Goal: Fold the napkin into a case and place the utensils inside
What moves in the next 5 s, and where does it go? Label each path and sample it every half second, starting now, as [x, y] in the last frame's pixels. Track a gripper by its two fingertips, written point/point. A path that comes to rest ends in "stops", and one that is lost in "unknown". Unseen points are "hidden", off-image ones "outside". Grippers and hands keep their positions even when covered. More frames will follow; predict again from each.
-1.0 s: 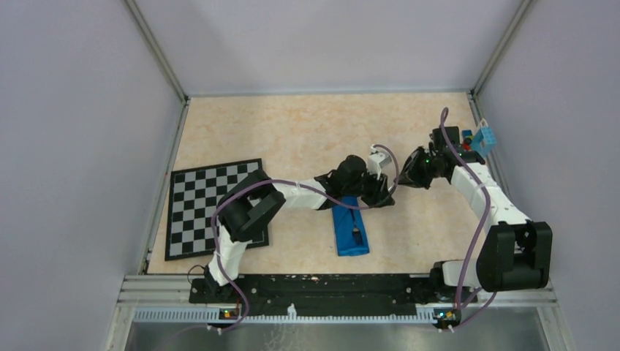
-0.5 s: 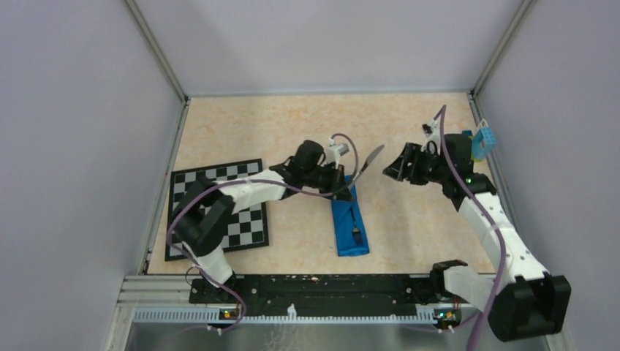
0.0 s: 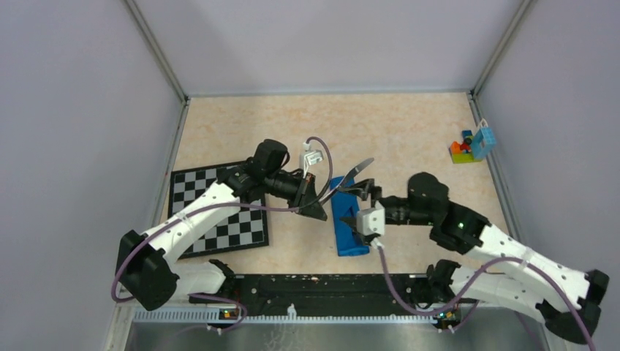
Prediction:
metal table knife: [347, 179] [342, 193] [339, 200] [333, 222] [359, 238] [365, 261] [363, 258] [359, 255] [358, 253] [355, 246] [351, 238]
robot's left gripper: [327, 217]/[327, 217] [319, 229]/[319, 229] [318, 231]/[318, 231] [311, 221]/[319, 225] [300, 221]/[307, 220] [334, 241]/[334, 241] [340, 246]/[340, 246] stops
robot's right gripper: [339, 216]/[337, 190] [333, 208]/[329, 198] [330, 204]/[328, 199] [336, 220]/[336, 219] [356, 238]/[357, 237] [361, 253]/[362, 253] [359, 249]/[360, 249] [353, 245]/[354, 244] [353, 243]/[354, 243] [354, 242]/[355, 242] [347, 229]/[348, 229]

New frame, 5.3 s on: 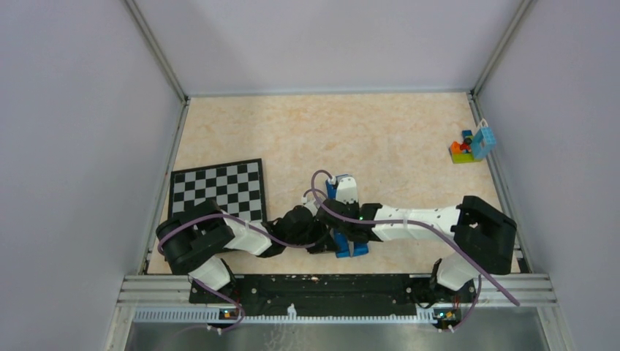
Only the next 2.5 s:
robot's left gripper: [341, 249]/[341, 249] [341, 249]/[341, 249] [341, 249]/[341, 249] [339, 249]/[339, 249] [336, 237]/[336, 237] [267, 123]/[287, 131]
robot's right gripper: [343, 218]/[344, 218] [341, 215]/[342, 215] [340, 212]/[341, 212] [335, 215]/[346, 214] [352, 209]/[369, 207] [489, 132]/[510, 128]

